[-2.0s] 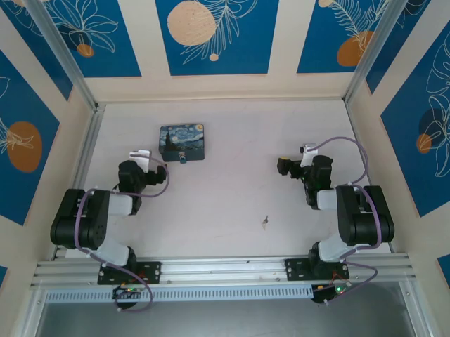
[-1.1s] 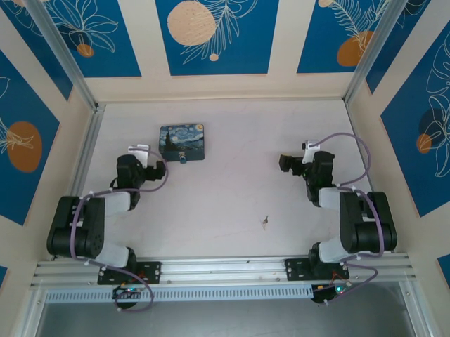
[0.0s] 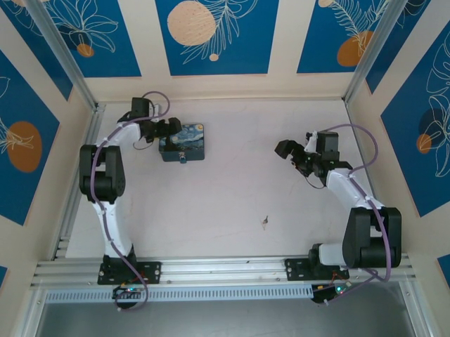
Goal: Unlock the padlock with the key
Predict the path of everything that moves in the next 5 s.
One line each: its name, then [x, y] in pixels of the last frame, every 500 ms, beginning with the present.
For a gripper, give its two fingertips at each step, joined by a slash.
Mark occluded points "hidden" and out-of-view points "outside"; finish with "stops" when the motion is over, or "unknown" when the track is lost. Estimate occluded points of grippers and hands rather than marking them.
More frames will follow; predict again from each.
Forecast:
Starry Night tin box: [182, 143] [197, 151] [213, 159] [225, 166] stops
small padlock: [183, 159] [199, 168] [216, 176] [228, 183] [224, 185] stops
small keys on a ring: [265, 223] [265, 223] [265, 223] [265, 223] [265, 223] [265, 223] [265, 223] [265, 223] [265, 224] [262, 222] [248, 203]
robot's left gripper: [162, 136]/[180, 129] [200, 164]/[218, 161] [197, 154]/[216, 148] [200, 164]/[218, 157] [201, 173]/[219, 166] [199, 175]/[218, 167] [184, 178]/[203, 169] [184, 185]/[202, 175] [187, 185]/[205, 176] [188, 185]/[206, 176] [195, 186]/[212, 176]
robot's right gripper: [277, 149]/[292, 161] [264, 154]/[281, 165] [247, 142]/[264, 153] [230, 158]/[248, 168] [230, 164]/[247, 174] [236, 163]/[255, 174] [260, 198]/[276, 206] [265, 219]/[277, 225] [262, 220]/[272, 224] [263, 220]/[263, 220] [250, 201]/[250, 201]

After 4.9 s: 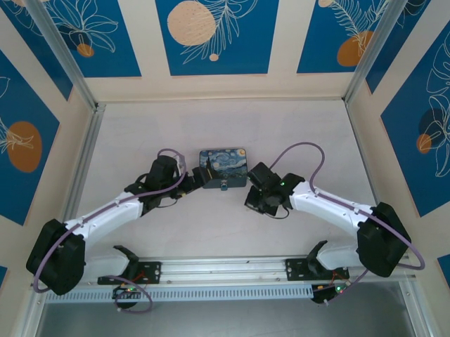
small keys on a ring: [250, 209] [240, 180] [237, 171] [237, 170] [238, 170] [239, 170] stops
robot's left gripper: [192, 186]/[209, 177] [213, 181]/[224, 171] [226, 176]/[233, 171] [233, 176]/[239, 171] [234, 174]/[238, 171] [236, 174]/[239, 172] [238, 173]/[240, 171] [239, 174]/[241, 173] [239, 173]/[243, 171] [239, 177]/[242, 175] [241, 177]/[245, 175]
robot's right gripper: [253, 206]/[254, 206] [243, 177]/[243, 177] [243, 169]/[243, 169] [243, 169]/[243, 170] [244, 171]/[244, 171] stops

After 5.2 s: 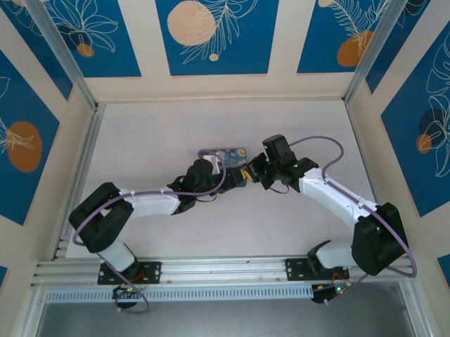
small keys on a ring: [242, 171] [239, 174] [237, 177] [235, 170] [237, 170] [240, 171] [242, 170] [243, 168] [240, 166] [237, 164] [233, 163]
robot's left gripper: [242, 177]/[245, 176] [244, 176]/[244, 176] [236, 177]/[236, 177] [234, 168]/[234, 168] [235, 170]/[235, 170] [238, 172]/[238, 172] [239, 170]/[239, 170] [241, 167]/[241, 167] [241, 167]/[241, 167] [222, 156]/[230, 153] [217, 154]/[221, 146]
robot's right gripper: [247, 172]/[247, 172] [247, 172]/[247, 172] [252, 157]/[267, 176] [260, 152]/[275, 167] [253, 154]/[263, 160] [248, 158]/[253, 160] [245, 162]/[248, 163] [244, 164]/[246, 165] [246, 165]/[246, 165] [246, 166]/[246, 166] [236, 161]/[236, 161]

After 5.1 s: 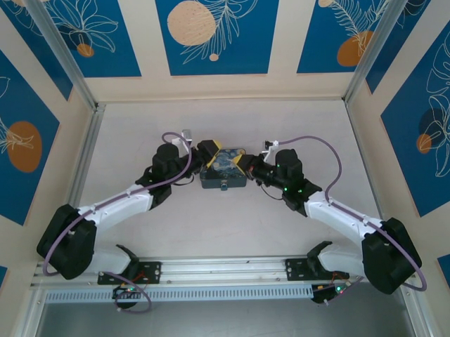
small keys on a ring: [232, 162] [229, 159] [227, 157] [226, 157] [226, 157] [226, 157] [226, 157] [229, 154] [233, 150] [234, 148] [234, 147]
robot's left gripper: [217, 153]/[221, 146] [222, 153]/[224, 147] [223, 151]/[224, 148] [223, 151]/[224, 148] [224, 155]/[226, 152] [224, 154]/[225, 152] [224, 152]/[224, 152] [225, 153]/[225, 153] [231, 145]/[231, 145] [231, 142]/[231, 142] [232, 140]/[232, 140]
robot's right gripper: [235, 160]/[236, 160] [231, 155]/[231, 155] [230, 154]/[230, 154] [229, 154]/[229, 154] [228, 154]/[228, 154] [228, 155]/[228, 155] [228, 155]/[228, 156] [243, 145]/[249, 157] [251, 145]/[257, 154] [241, 142]/[243, 147] [236, 140]/[238, 144]

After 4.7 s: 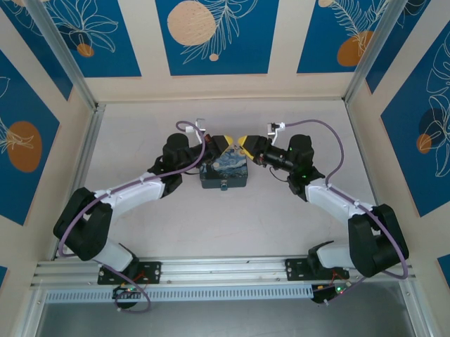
small keys on a ring: [234, 147] [234, 147] [233, 146] [233, 146] [234, 147] [235, 148] [240, 152] [238, 149] [236, 147] [231, 145] [226, 141]
robot's left gripper: [231, 140]/[231, 140] [232, 140]/[232, 140] [233, 140]/[233, 140] [233, 141]/[233, 141] [233, 140]/[233, 140] [234, 142]/[234, 142] [219, 152]/[229, 142] [212, 178]/[228, 176] [218, 196]/[233, 199] [220, 192]/[236, 196] [219, 191]/[235, 195]
robot's right gripper: [239, 141]/[241, 145] [234, 140]/[236, 144] [234, 142]/[235, 145] [234, 145]/[235, 146] [235, 146]/[235, 146] [237, 147]/[237, 147] [243, 151]/[243, 151] [237, 160]/[237, 160] [239, 148]/[239, 148] [234, 144]/[234, 145] [230, 140]/[230, 140]

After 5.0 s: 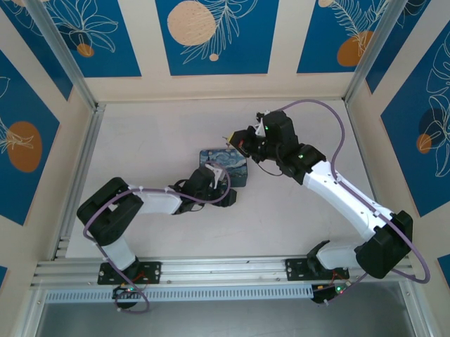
Starry Night tin box: [224, 168] [223, 166] [223, 165] [223, 165] [226, 163] [229, 162] [231, 161] [231, 160] [232, 157] stops
small keys on a ring: [226, 141] [245, 131] [240, 140] [236, 148] [237, 150] [237, 152] [237, 154] [238, 156] [239, 156] stops
robot's left gripper: [219, 191]/[235, 195] [219, 186]/[235, 190] [221, 187]/[237, 191] [220, 188]/[236, 192] [216, 185]/[233, 189] [222, 184]/[238, 188] [233, 181]/[247, 183] [226, 182]/[242, 185] [230, 178]/[246, 182] [236, 174]/[252, 176] [238, 174]/[251, 172]
robot's right gripper: [230, 140]/[230, 140] [247, 130]/[247, 130] [240, 142]/[240, 142] [238, 145]/[238, 145] [239, 150]/[239, 150] [239, 152]/[239, 152] [240, 153]/[240, 153] [241, 155]/[241, 155] [242, 154]/[242, 155] stops

